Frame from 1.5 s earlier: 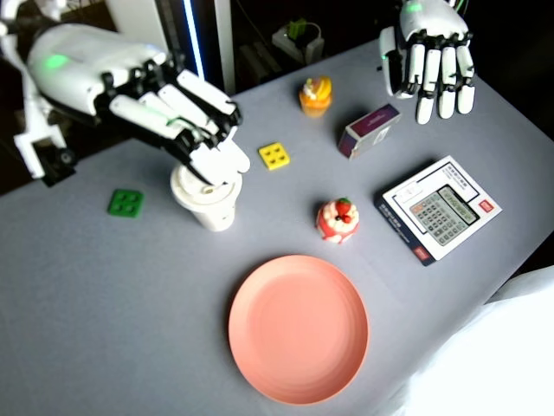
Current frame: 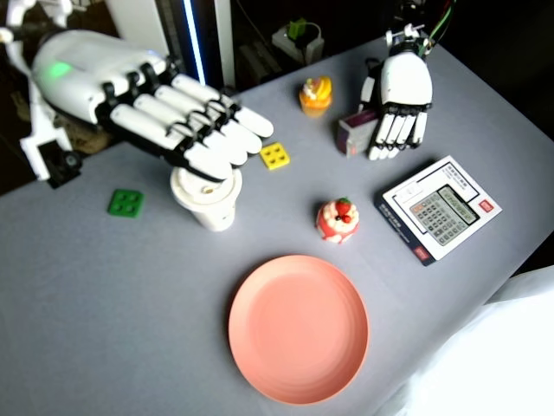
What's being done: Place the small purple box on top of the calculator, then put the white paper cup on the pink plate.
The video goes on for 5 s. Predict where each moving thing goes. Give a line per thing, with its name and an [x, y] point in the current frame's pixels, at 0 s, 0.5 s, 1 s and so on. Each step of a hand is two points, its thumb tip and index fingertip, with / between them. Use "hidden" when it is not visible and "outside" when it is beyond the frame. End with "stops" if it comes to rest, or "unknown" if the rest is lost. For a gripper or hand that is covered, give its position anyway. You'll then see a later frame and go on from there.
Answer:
small purple box: [368, 130] [399, 119] [419, 140] [439, 162] [455, 183] [454, 196] stops
white paper cup: [208, 194] [208, 194] [208, 194] [208, 194] [208, 194] [208, 194] [208, 194] [210, 194] [223, 195] [236, 195] [250, 204]
left robot hand: [197, 124]/[270, 131] [196, 126]/[268, 133] [197, 129]/[269, 137] [199, 132]/[270, 142] [201, 135]/[270, 146] [200, 134]/[270, 143] [201, 128]/[270, 133] [213, 144]/[270, 153] [227, 154]/[276, 176] [241, 163]/[283, 198] [257, 178]/[295, 227]
right robot hand: [361, 114]/[374, 158] [394, 104]/[414, 143] [408, 131]/[438, 166] [422, 158]/[462, 189] [432, 179]/[485, 208] [426, 165]/[506, 192] [426, 122]/[521, 124] [421, 106]/[492, 99] [417, 104]/[483, 97] [412, 103]/[474, 96] [407, 102]/[465, 95]

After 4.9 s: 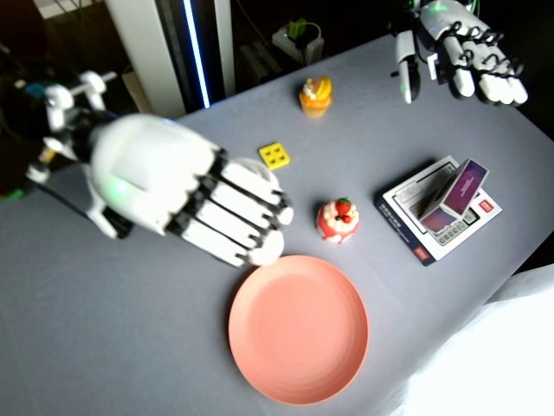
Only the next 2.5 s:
white paper cup: [246, 196] [269, 234] [291, 272] [300, 288] stops
left robot hand: [253, 171]/[288, 217] [274, 205]/[322, 267] [295, 239]/[356, 318] [302, 249]/[371, 331] [292, 223]/[368, 286] [279, 191]/[360, 228]
right robot hand: [409, 101]/[467, 94] [401, 102]/[458, 97] [393, 103]/[449, 100] [391, 104]/[446, 104] [395, 102]/[452, 103] [398, 99]/[461, 96]

